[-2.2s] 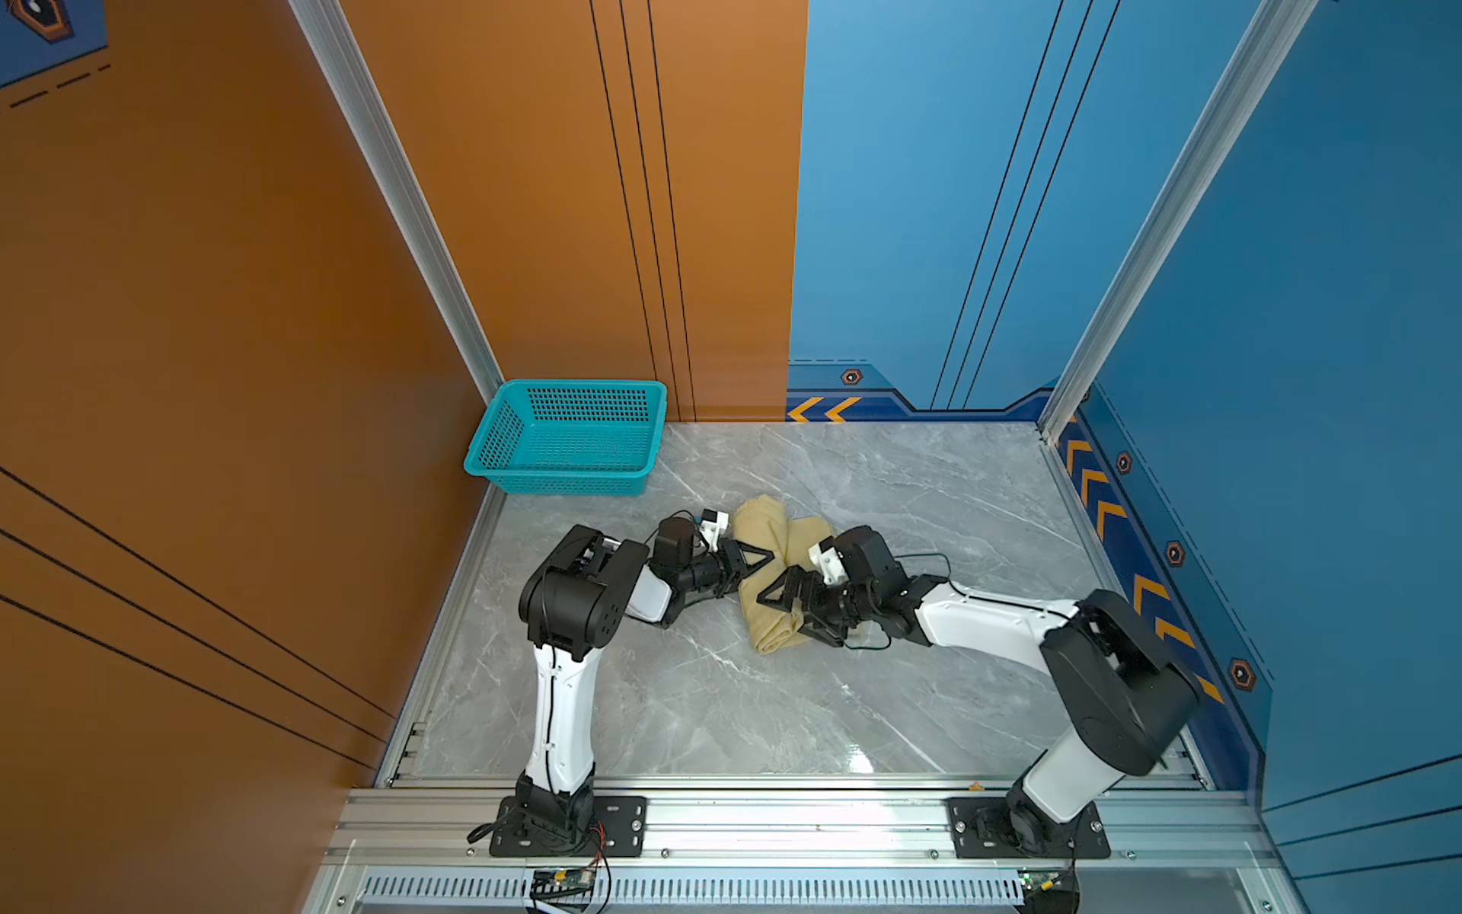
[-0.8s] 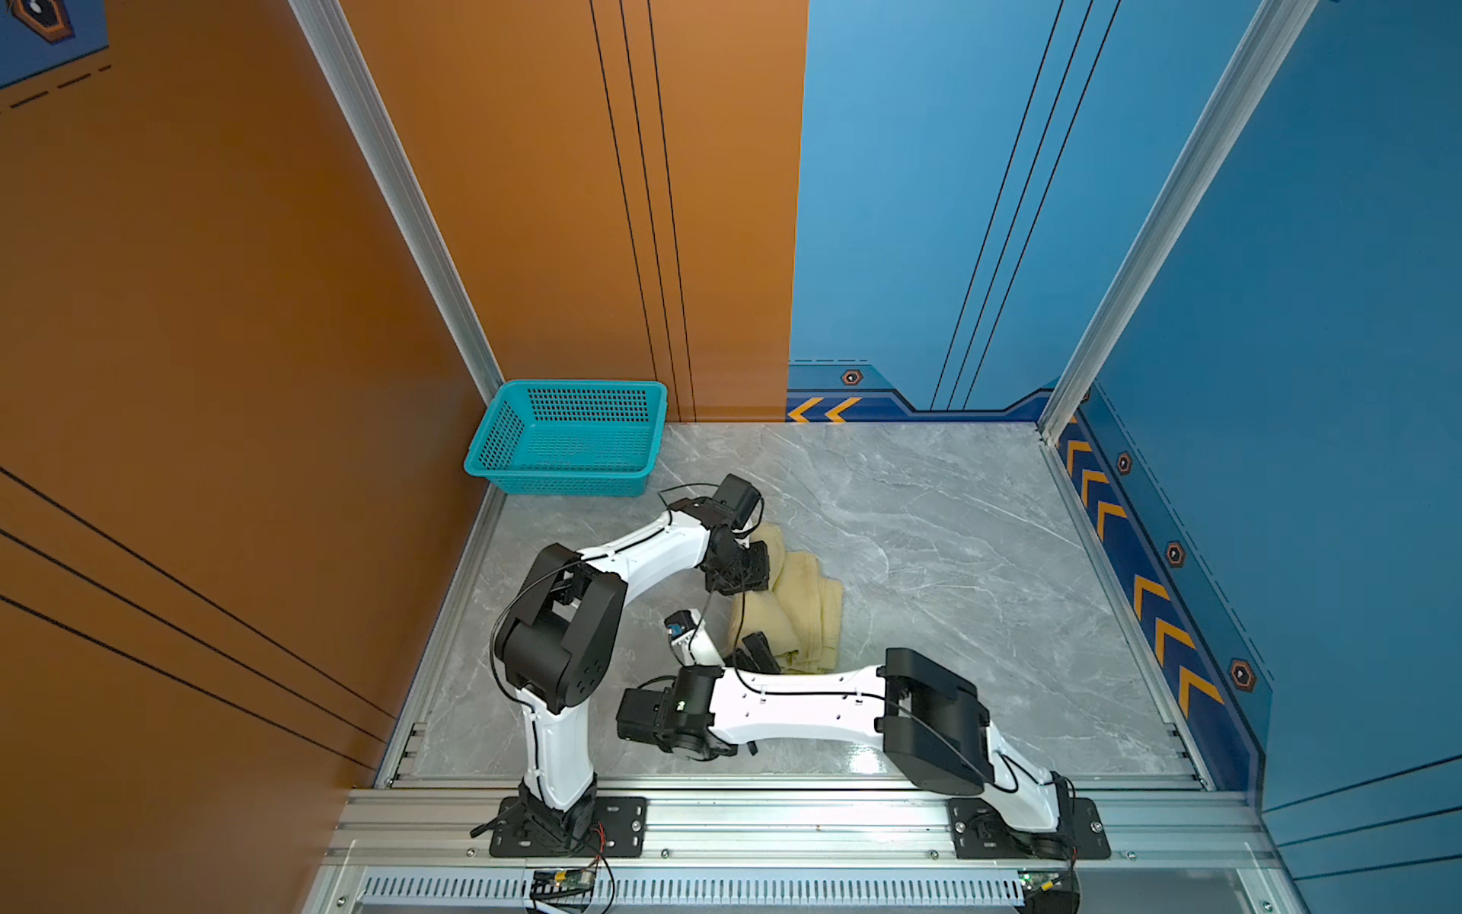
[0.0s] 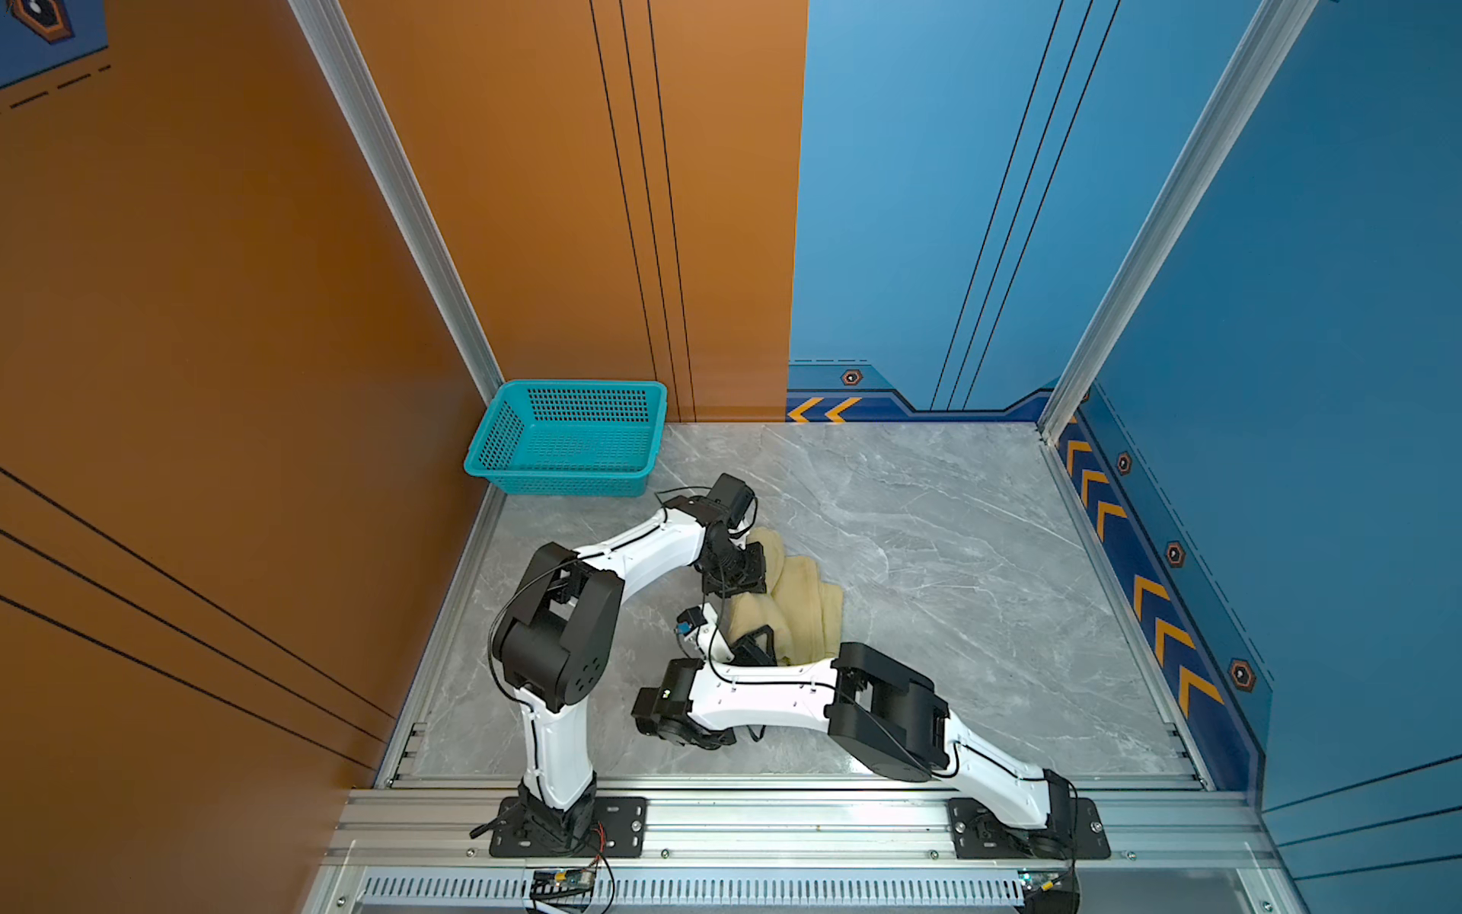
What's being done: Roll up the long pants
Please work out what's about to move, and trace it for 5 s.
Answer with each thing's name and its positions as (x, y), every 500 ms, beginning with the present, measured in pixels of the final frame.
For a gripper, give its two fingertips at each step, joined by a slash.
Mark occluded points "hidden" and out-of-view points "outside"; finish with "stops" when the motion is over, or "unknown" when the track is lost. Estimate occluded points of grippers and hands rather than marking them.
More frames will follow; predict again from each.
tan long pants: (781, 601) (757, 594) (736, 587) (736, 596) (732, 593) (730, 589) (723, 584) (706, 579) (693, 566) (695, 555) (700, 556)
robot's left gripper: (750, 593)/(764, 589) (716, 578)/(728, 568) (685, 608)/(695, 595) (685, 608)/(695, 596) (683, 605)/(693, 593) (680, 604)/(690, 592) (678, 600)/(688, 587) (652, 596)/(681, 561) (639, 565)/(676, 527) (662, 590)/(691, 552) (680, 569)/(705, 537)
robot's right gripper: (759, 638)/(771, 629) (756, 614)/(767, 604) (781, 625)/(809, 591) (739, 652)/(767, 615) (733, 639)/(756, 603) (735, 634)/(754, 607) (747, 642)/(757, 629) (739, 639)/(752, 629) (722, 634)/(735, 632) stops

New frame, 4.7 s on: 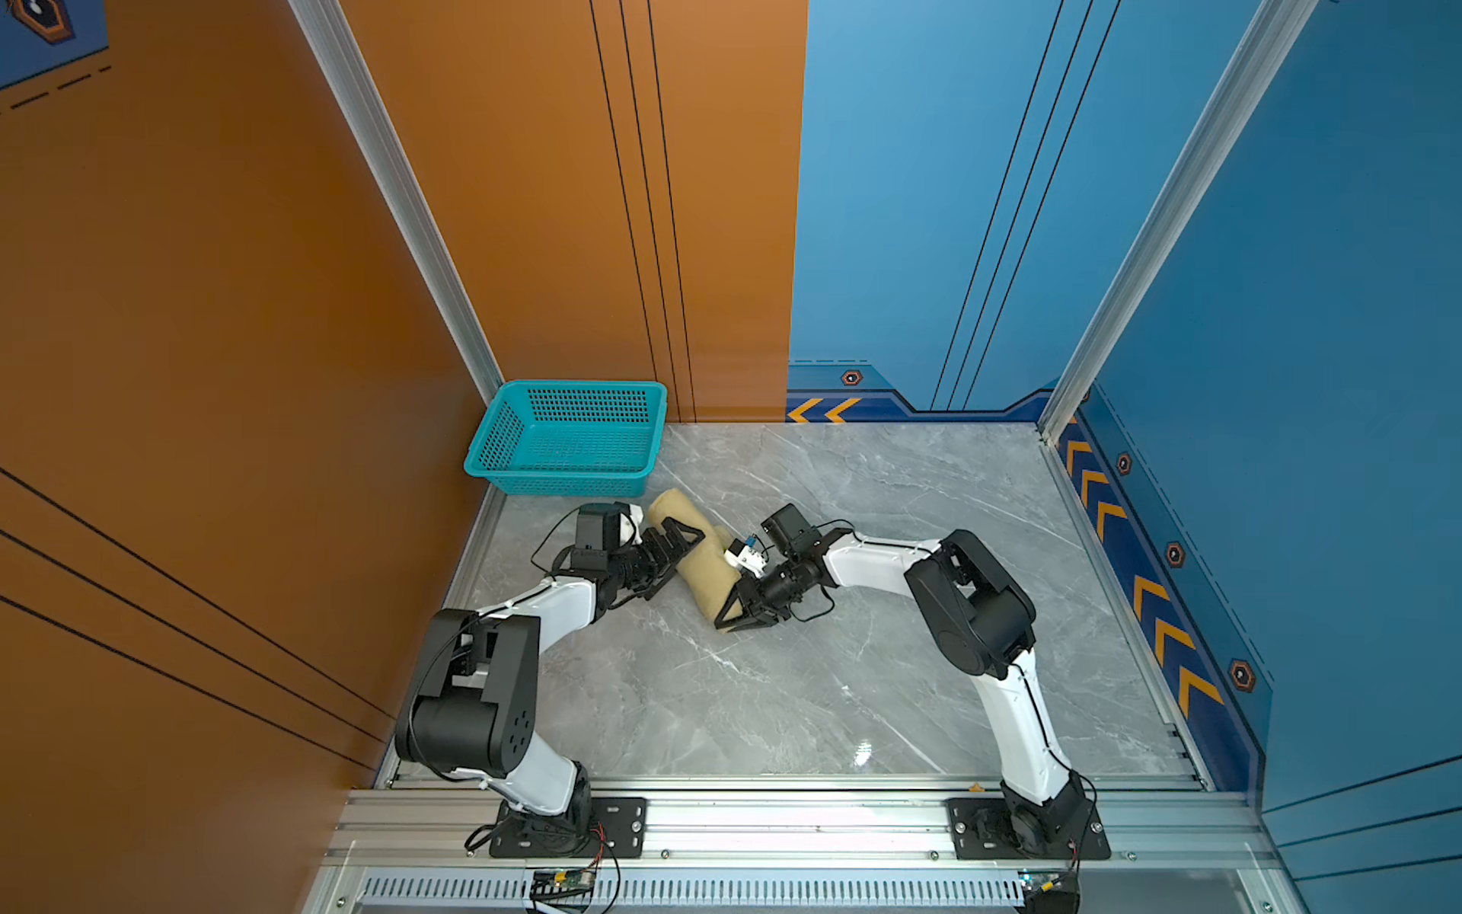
tan long pants: (699, 555) (703, 556) (710, 556) (722, 551) (701, 459) (642, 375) (614, 401) (574, 431) (560, 456) (572, 486) (576, 498)
teal plastic basket: (569, 436) (569, 436) (569, 436) (569, 436) (569, 436) (569, 436) (569, 436) (564, 436) (563, 445) (567, 475) (569, 486)
robot's left gripper: (676, 567)/(703, 534) (685, 568)/(708, 538) (706, 564)/(725, 540) (723, 551)/(731, 541) (703, 455)/(709, 444) (643, 374)/(648, 364) (611, 403)/(618, 393) (570, 433)/(572, 420) (562, 460)/(560, 438) (569, 502)/(570, 456) (553, 496)/(569, 447)
robot's right gripper: (719, 631)/(729, 635) (730, 631)/(739, 640) (734, 631)/(742, 641) (732, 614)/(754, 643) (772, 630)/(816, 639) (816, 636)/(868, 634) (837, 616)/(891, 615) (840, 618)/(894, 617) (836, 609)/(889, 609) (834, 607)/(888, 607) (833, 590)/(885, 587)

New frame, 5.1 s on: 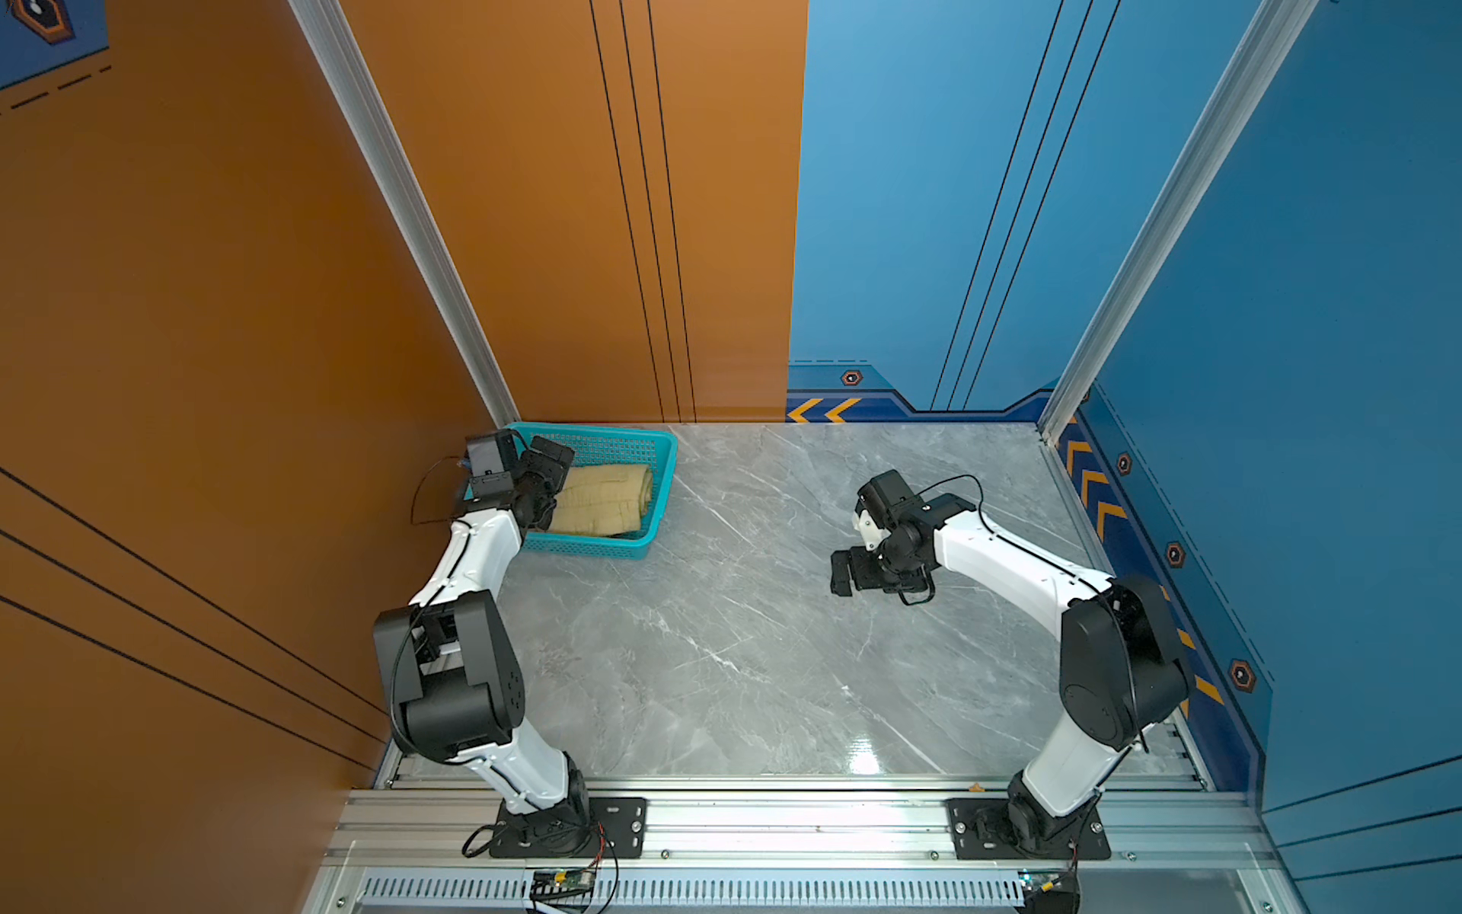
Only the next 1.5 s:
robot's left gripper: (551, 496)/(568, 447) (536, 517)/(586, 492) (571, 538)/(627, 535) (581, 532)/(638, 530)
robot's right gripper: (833, 588)/(886, 585) (899, 544)/(956, 541) (960, 556)/(1020, 565) (952, 563)/(1008, 569)

